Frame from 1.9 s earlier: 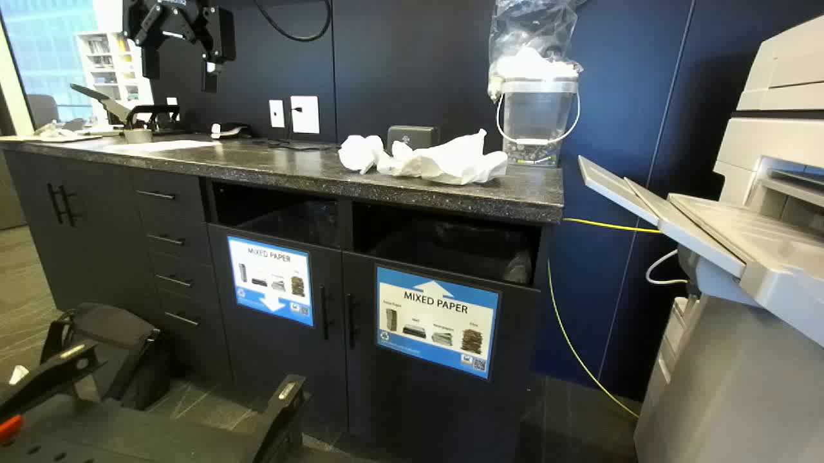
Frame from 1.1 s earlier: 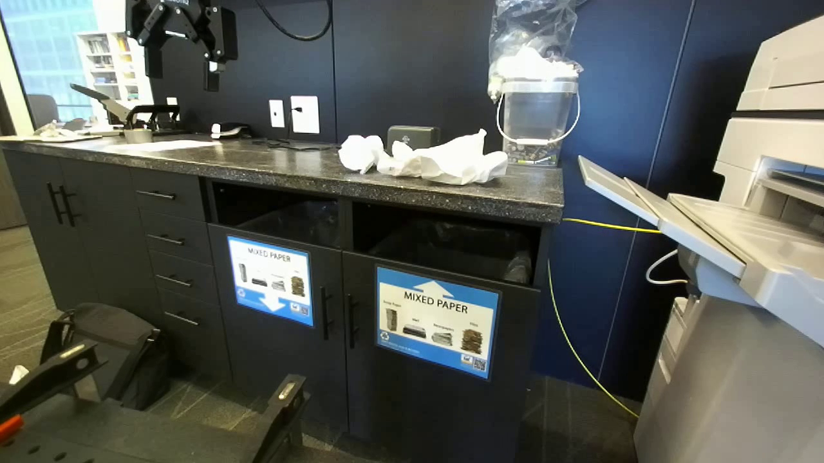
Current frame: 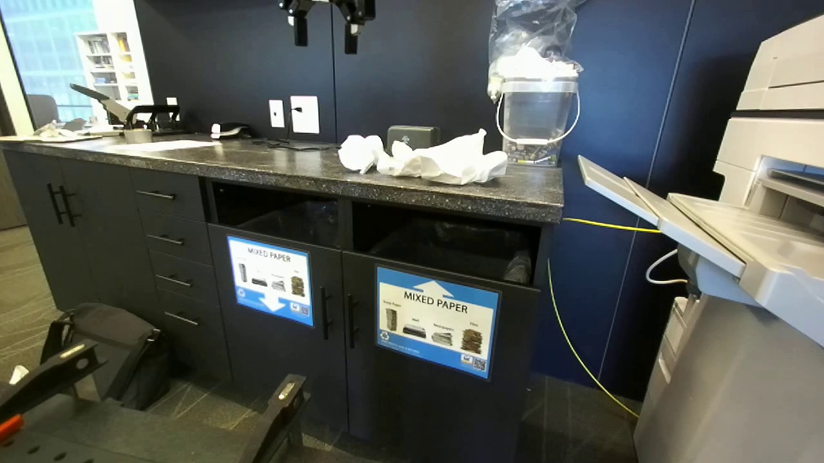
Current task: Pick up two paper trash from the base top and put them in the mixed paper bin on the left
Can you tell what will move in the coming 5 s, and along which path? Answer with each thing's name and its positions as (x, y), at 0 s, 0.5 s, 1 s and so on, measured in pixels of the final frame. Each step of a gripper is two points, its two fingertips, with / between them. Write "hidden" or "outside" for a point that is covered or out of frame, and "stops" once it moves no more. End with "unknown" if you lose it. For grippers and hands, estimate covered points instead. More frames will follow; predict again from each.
gripper: (353, 53)/(307, 46) (396, 60)/(360, 54) (426, 113)/(404, 104) (447, 139)/(437, 128) (449, 148)/(445, 137) (457, 164)/(453, 154) (456, 177)/(453, 167) (462, 181)/(458, 170) (468, 184)/(464, 176) (467, 184)/(467, 183) (470, 186)/(470, 186)

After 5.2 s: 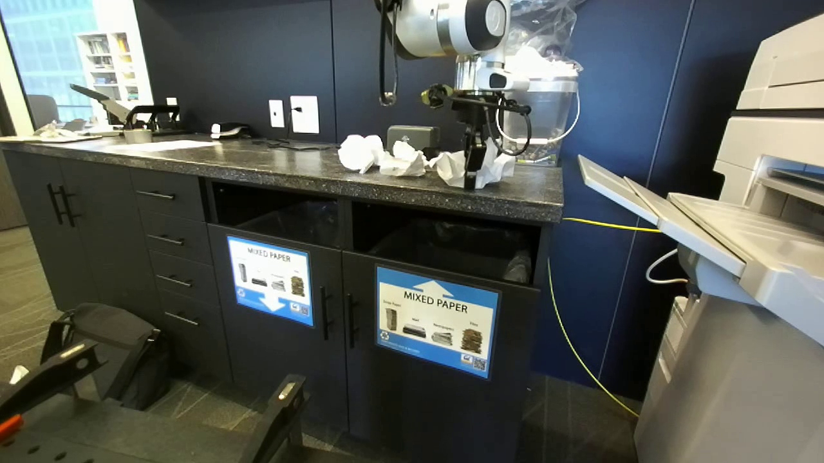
large crumpled white paper: (472, 167) (455, 175) (392, 196) (306, 223) (308, 208) (337, 223) (340, 264) (354, 268) (373, 255) (381, 264) (374, 253)
gripper: (471, 189)/(470, 188) (460, 198)/(459, 198) (401, 217)/(399, 216) (326, 247)/(324, 246) (353, 208)/(349, 209) (393, 192)/(390, 193) (374, 276)/(371, 276) (389, 266)/(386, 265) (400, 250)/(398, 250) (405, 260)/(402, 260) (407, 250)/(405, 250)

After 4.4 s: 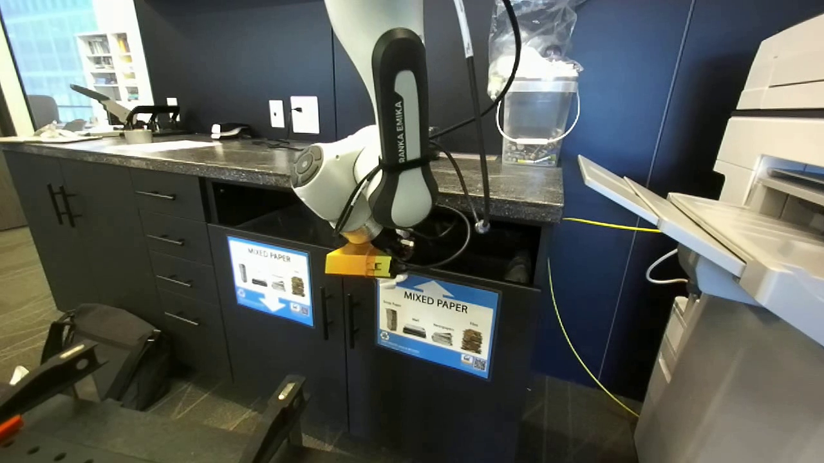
large crumpled white paper: (382, 266) (376, 255) (369, 244) (376, 244) (411, 253) (430, 247) (433, 247) (434, 254) hidden hidden hidden
gripper: (404, 261)/(402, 261) (409, 256)/(407, 257) (382, 218)/(380, 219) (393, 233)/(390, 233) (439, 245)/(437, 245) (451, 237)/(449, 237) (451, 238)/(449, 238) (456, 245)/(441, 246) (461, 245)/(431, 247) (456, 240)/(426, 243) (431, 248)/(400, 250)

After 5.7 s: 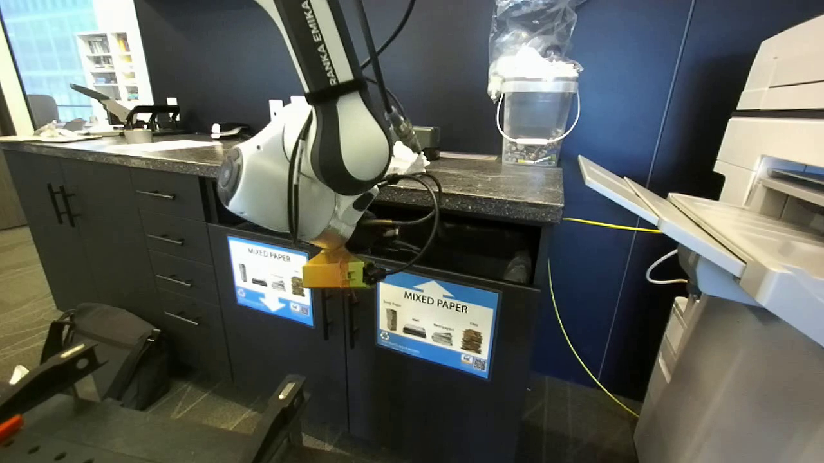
gripper: (419, 249)/(384, 252) (413, 192)/(372, 190) (441, 154)/(399, 142) (405, 200)/(375, 180) (379, 177)/(356, 157) (374, 99)/(362, 76) (392, 55)/(385, 41) (401, 70)/(393, 66) (399, 109)/(390, 103) (399, 135)/(390, 132) (409, 143)/(398, 139)

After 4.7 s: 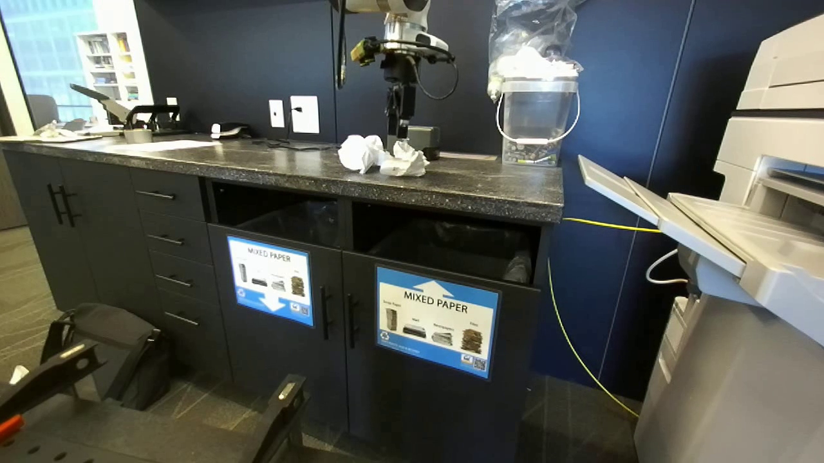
small crumpled white paper: (403, 159) (404, 161) (406, 162) (409, 162) (410, 162) (412, 161) (410, 163) (399, 168) (372, 185) (336, 220) (330, 257)
gripper: (404, 138)/(394, 136) (413, 151)/(402, 145) (419, 162)/(409, 155) (420, 164)/(409, 158) (416, 166)/(411, 162) (415, 164)/(413, 163) (415, 166)/(412, 166) (404, 171)/(401, 171) (387, 180)/(383, 179) (347, 218)/(342, 217) (319, 274)/(313, 272)

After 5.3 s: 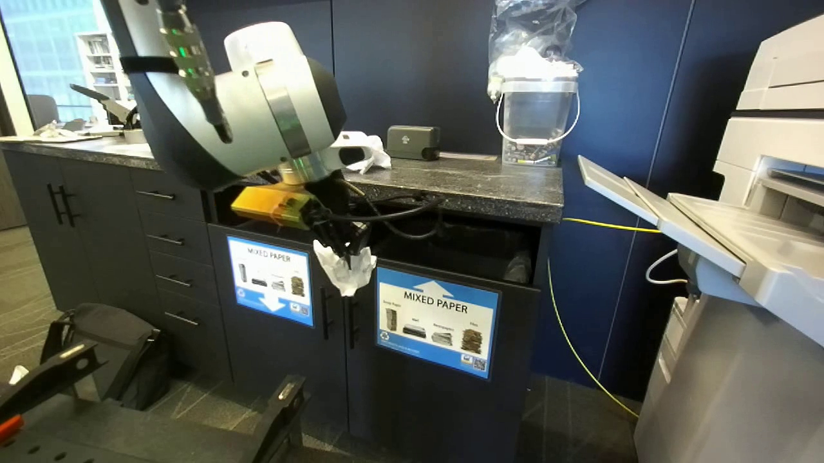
small crumpled white paper: (345, 268) (383, 275) (388, 279) (397, 269) (420, 262) hidden hidden hidden hidden hidden hidden
gripper: (354, 267)/(348, 266) (392, 271)/(387, 270) (393, 280)/(388, 279) (401, 265)/(395, 265) (420, 249)/(414, 251) (429, 236)/(423, 237) (430, 240)/(424, 241) (431, 249)/(426, 249) (436, 246)/(431, 246) (439, 247)/(428, 245) (449, 248)/(419, 244)

